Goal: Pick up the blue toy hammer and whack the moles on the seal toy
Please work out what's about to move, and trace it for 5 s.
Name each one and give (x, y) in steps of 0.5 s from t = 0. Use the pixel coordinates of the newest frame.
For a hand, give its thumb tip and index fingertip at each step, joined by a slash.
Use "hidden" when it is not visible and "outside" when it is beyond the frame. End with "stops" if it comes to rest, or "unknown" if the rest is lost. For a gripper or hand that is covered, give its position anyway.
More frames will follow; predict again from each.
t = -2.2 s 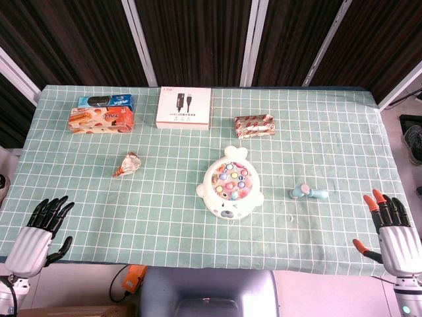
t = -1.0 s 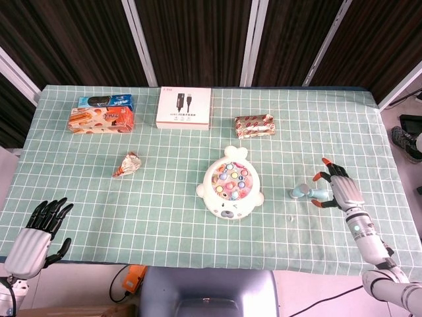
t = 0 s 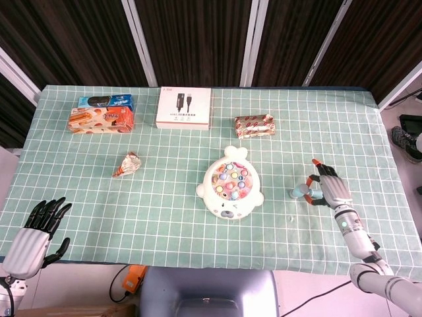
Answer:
robot's right hand: (311, 174) (311, 174) (312, 174) (312, 174) (313, 175) (313, 177) (313, 182) (314, 187) (314, 188) (315, 189) (315, 185)

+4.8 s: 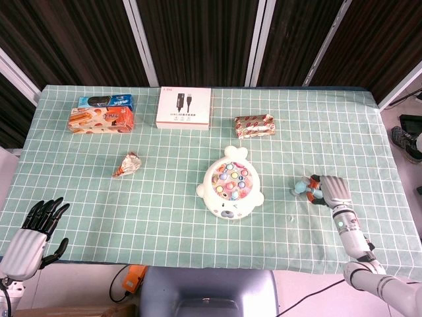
light blue toy hammer: (310, 190) (310, 176) (285, 171) (250, 180) (245, 186) (244, 186) (245, 184) (241, 176) (240, 176) (241, 172) (238, 168)
left robot hand: (67, 238)/(69, 204) (67, 238)/(70, 205) (67, 238)/(69, 205) (63, 239)/(64, 204) (62, 239)/(63, 204) (62, 239)/(63, 204) (61, 239)/(62, 204) (61, 238)/(61, 203) (59, 238)/(60, 203) (58, 238)/(59, 203) (55, 237)/(55, 202)
right robot hand: (307, 192)/(311, 187) (308, 179)/(313, 174) (283, 175)/(285, 167) (249, 185)/(245, 175) (243, 190)/(238, 180) (241, 191)/(235, 182) (241, 190)/(235, 180) (237, 183)/(231, 173) (238, 182)/(232, 172) (238, 179)/(233, 169) (235, 176)/(229, 165)

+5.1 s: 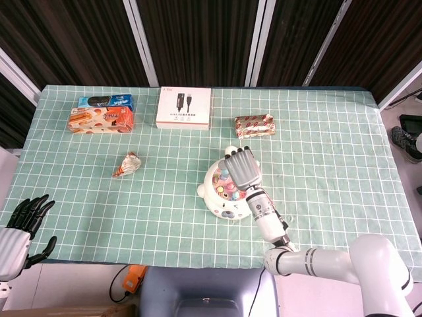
light blue toy hammer: (237, 168) (239, 170) (239, 170) (247, 168) (273, 175) (303, 183) (304, 185) (306, 186) (307, 188) (310, 191) (311, 189)
left robot hand: (55, 236)/(54, 201) (55, 237)/(55, 202) (54, 238)/(54, 202) (55, 238)/(55, 203) (59, 240)/(60, 205) (64, 240)/(66, 205) stops
right robot hand: (234, 175)/(229, 164) (235, 176)/(229, 166) (235, 177)/(230, 166) (243, 175)/(239, 164) (271, 181)/(269, 170) (300, 187)/(301, 179) (300, 190)/(301, 182) (301, 190)/(303, 182) (304, 191)/(306, 182) (307, 193)/(308, 183) (307, 190)/(308, 179)

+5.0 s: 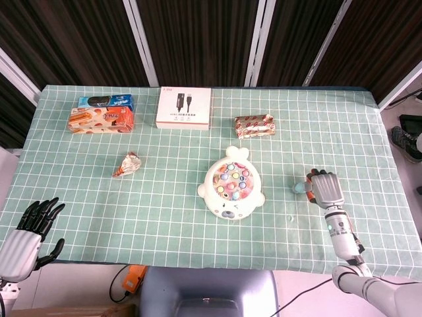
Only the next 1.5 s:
right robot hand: (307, 190)/(308, 179) (309, 190)/(310, 176) (313, 190)/(313, 174) (318, 192)/(317, 172)

